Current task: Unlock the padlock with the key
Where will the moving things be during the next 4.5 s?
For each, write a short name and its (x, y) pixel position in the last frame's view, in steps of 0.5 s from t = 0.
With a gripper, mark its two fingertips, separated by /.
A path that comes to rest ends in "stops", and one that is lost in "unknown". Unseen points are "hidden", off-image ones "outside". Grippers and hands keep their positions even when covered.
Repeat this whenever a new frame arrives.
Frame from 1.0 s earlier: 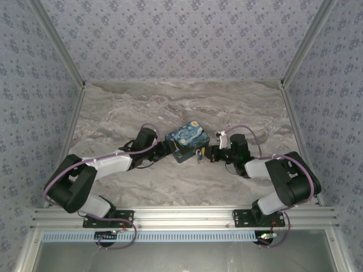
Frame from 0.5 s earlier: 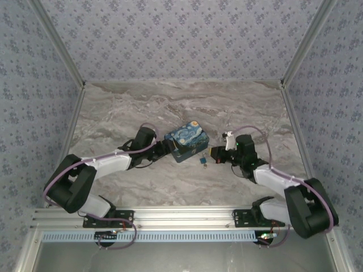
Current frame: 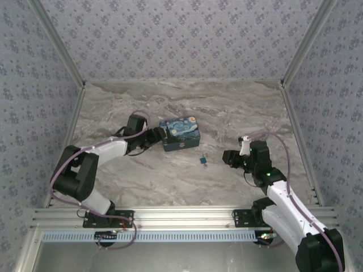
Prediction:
robot's left gripper: (154, 142)/(164, 136) (149, 139)/(162, 132) (127, 121)/(144, 114) (106, 136)/(126, 132) (101, 147)/(122, 142) (104, 146)/(125, 142) (96, 146)/(116, 140) (99, 137)/(119, 134) (104, 132)/(123, 131) (103, 130)/(122, 129)
robot's right gripper: (223, 153)/(227, 154) (230, 153)/(237, 155) (239, 146)/(255, 151) (259, 143)/(280, 150) (260, 151)/(280, 159) (250, 142)/(269, 146) (244, 131)/(263, 133) (243, 127)/(263, 129) stops

